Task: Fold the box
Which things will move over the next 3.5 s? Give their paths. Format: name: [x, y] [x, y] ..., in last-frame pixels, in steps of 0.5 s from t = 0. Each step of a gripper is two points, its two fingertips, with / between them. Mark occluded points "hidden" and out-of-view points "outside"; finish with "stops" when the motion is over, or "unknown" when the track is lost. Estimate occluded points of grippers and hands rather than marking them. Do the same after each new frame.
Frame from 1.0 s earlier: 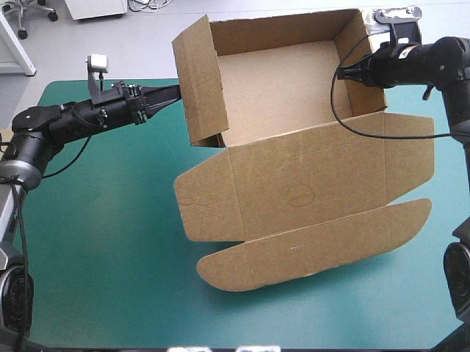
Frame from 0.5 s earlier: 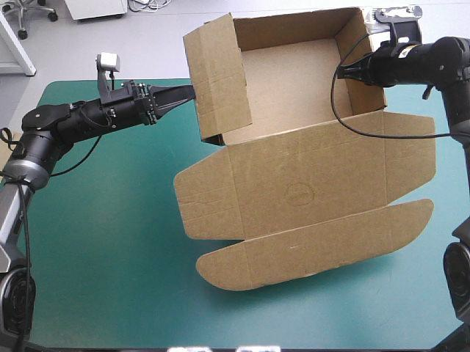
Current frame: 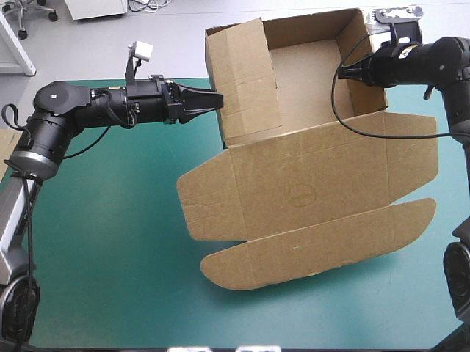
brown cardboard box: [301, 156] [304, 157] [299, 166] [290, 179] [281, 192] [277, 196] [275, 198] [270, 200]
left gripper: [222, 97]/[222, 104] [228, 105]/[228, 112] [230, 113]/[229, 119] [229, 120]/[228, 126] [229, 127]/[227, 133] [230, 131]/[228, 137] [234, 133]/[232, 139] [235, 133]/[234, 140]
right gripper: [339, 70]/[339, 76] [341, 71]/[341, 78] [334, 78]/[334, 85] [321, 89]/[321, 95] [308, 99]/[308, 106] [299, 104]/[300, 110] [297, 109]/[297, 116] [295, 114]/[295, 120]

